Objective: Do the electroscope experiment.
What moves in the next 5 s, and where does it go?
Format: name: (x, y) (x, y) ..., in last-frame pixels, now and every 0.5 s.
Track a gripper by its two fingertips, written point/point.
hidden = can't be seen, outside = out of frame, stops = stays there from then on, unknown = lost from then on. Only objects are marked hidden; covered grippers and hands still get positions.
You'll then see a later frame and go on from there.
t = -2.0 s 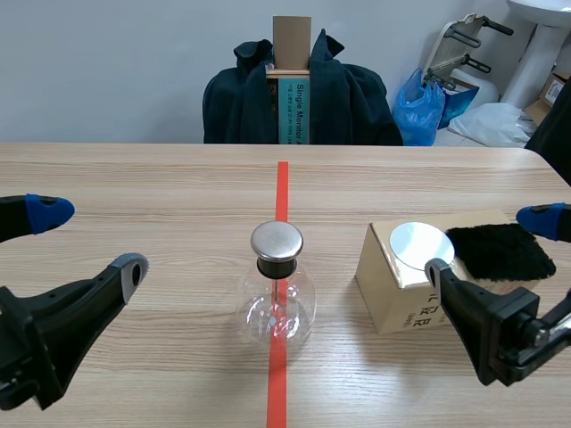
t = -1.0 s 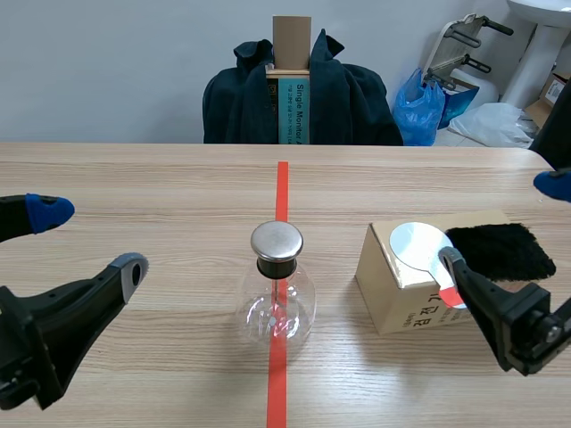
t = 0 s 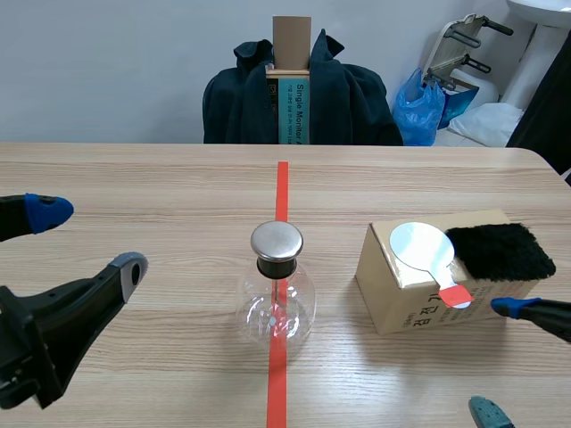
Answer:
white round paddle with red-taped handle: (429, 257) (429, 257) (429, 257) (429, 257) (429, 256) (429, 253) (467, 180) hidden hidden (375, 0) (340, 90)
robot's left gripper: (63, 211)/(128, 253) (63, 212)/(128, 254) (63, 211)/(128, 253) (63, 211)/(128, 253) (62, 211)/(128, 252) (66, 223)/(128, 263) (96, 286)/(96, 286) (87, 316)/(87, 316) (168, 328)/(168, 328) (229, 315)/(229, 315) (225, 314)/(225, 314)
robot's right gripper: (474, 404)/(496, 314) (453, 309)/(494, 233) (447, 313)/(481, 236) (440, 329)/(458, 253) (445, 307)/(452, 276) (448, 292)/(448, 290) (493, 226)/(494, 225) outside outside outside (356, 143)/(356, 141)

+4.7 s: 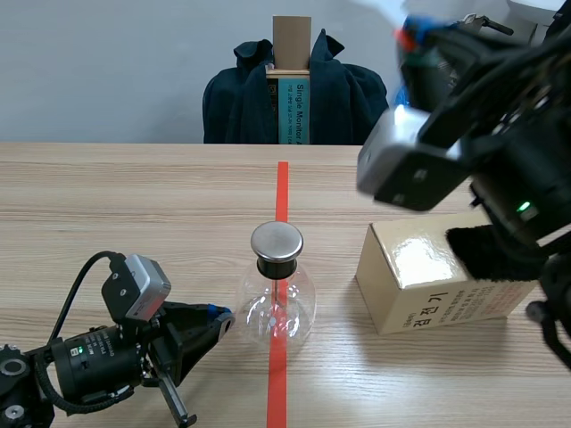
white round paddle with red-taped handle: (375, 0) (318, 150) (311, 186) (297, 206) (284, 222) (273, 235) (289, 226) (322, 225) (320, 224) (299, 233) (289, 240)
robot's right gripper: (408, 36)/(410, 34) (343, 180)/(343, 178) (338, 215)/(338, 214) (341, 235)/(341, 234) (314, 255)/(314, 254) (311, 268)/(311, 267) (328, 248)/(329, 247) (352, 260)/(353, 259) (356, 255)/(356, 254) (340, 265)/(341, 264) (327, 277)/(327, 276)

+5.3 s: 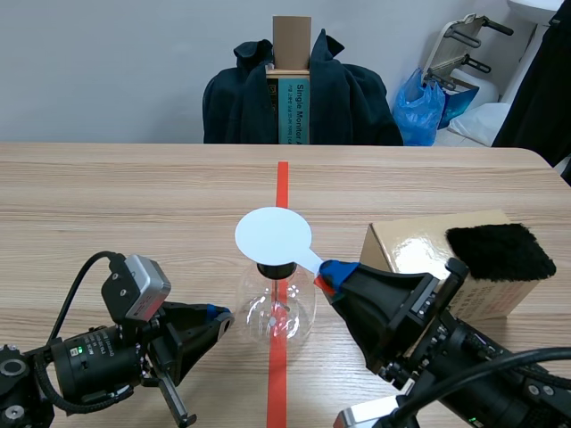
white round paddle with red-taped handle: (285, 244) (318, 224) (353, 207) (375, 198) hidden hidden hidden (564, 230) (523, 262) (524, 266) (517, 265)
robot's left gripper: (226, 314)/(226, 314) (226, 314)/(226, 314) (226, 314)/(226, 314) (226, 314)/(226, 314) (196, 325)/(201, 334) (104, 272)/(138, 371) (67, 258)/(101, 352) stops
robot's right gripper: (326, 278)/(326, 277) (338, 266)/(338, 265) (382, 238)/(382, 237) (445, 174)/(446, 173) outside outside outside outside (550, 304)/(551, 303) (542, 313)/(543, 312) (538, 309)/(538, 308)

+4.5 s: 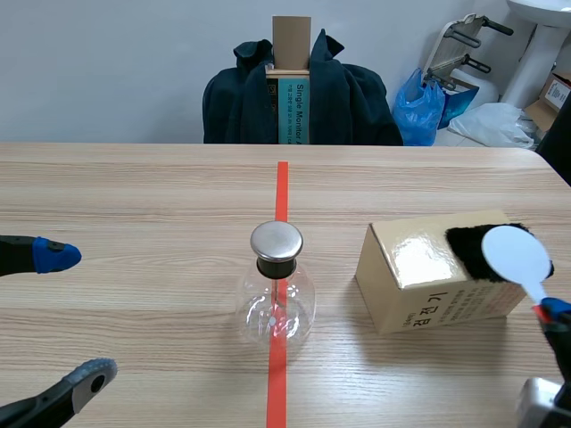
white round paddle with red-taped handle: (524, 266) (517, 265) (492, 264) (493, 261) (495, 258) (500, 256) (513, 244) hidden hidden hidden hidden
robot's left gripper: (68, 257)/(102, 350) (68, 256)/(102, 350) (68, 256)/(102, 350) (68, 255)/(102, 349) (68, 256)/(102, 349) (68, 256)/(102, 348) (68, 256)/(102, 348) (73, 272)/(115, 357) (97, 295)/(112, 324) (184, 318)/(184, 318) (215, 323)/(215, 323)
robot's right gripper: (542, 313)/(543, 312) (538, 309)/(538, 308) (520, 307)/(520, 306) (562, 289)/(563, 288) (508, 304)/(509, 303) (552, 293)/(552, 292) (530, 294)/(531, 292) outside outside outside outside

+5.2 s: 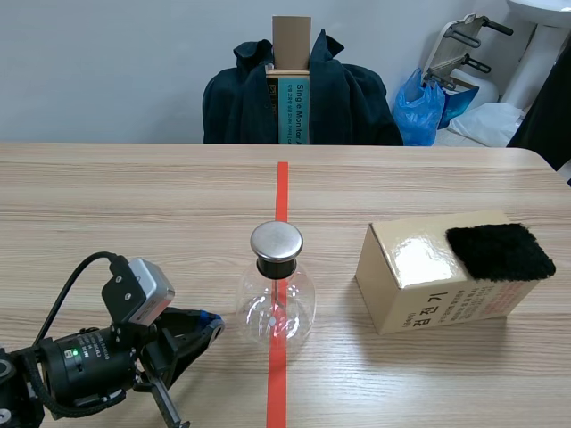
white round paddle with red-taped handle: hidden (381, 9) (342, 148) (327, 206) (300, 219) (282, 233) (307, 215) (312, 213) (298, 227) (289, 237) (295, 233)
robot's right gripper: outside (403, 37)/(404, 35) (363, 188)/(363, 186) (358, 236)/(359, 235) (337, 248)/(337, 246) (319, 266)/(319, 264) (333, 251)/(333, 250) (373, 230)/(373, 229) (365, 240)/(366, 239) (320, 276)/(320, 275) (317, 279)/(317, 278)

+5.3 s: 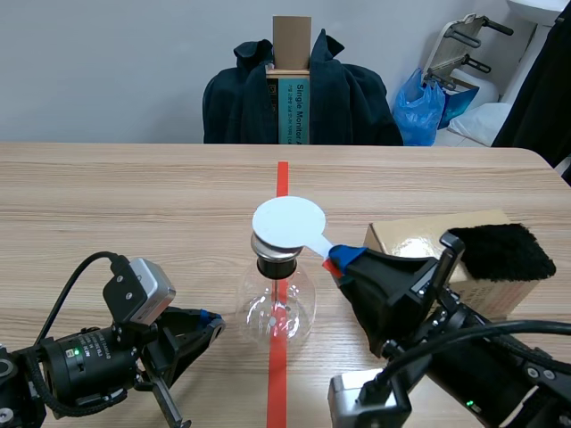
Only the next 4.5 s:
white round paddle with red-taped handle: (299, 230) (350, 206) (342, 208) (306, 223) (299, 226) (299, 226) (299, 226) (298, 226) (298, 226) (347, 202)
robot's right gripper: (335, 262)/(335, 261) (386, 232)/(386, 231) (370, 239)/(371, 238) (335, 259)/(335, 258) (335, 259)/(335, 258) (335, 259)/(335, 258) (335, 259)/(335, 258) (334, 259)/(335, 258) (334, 260)/(334, 259) (374, 234)/(374, 233)

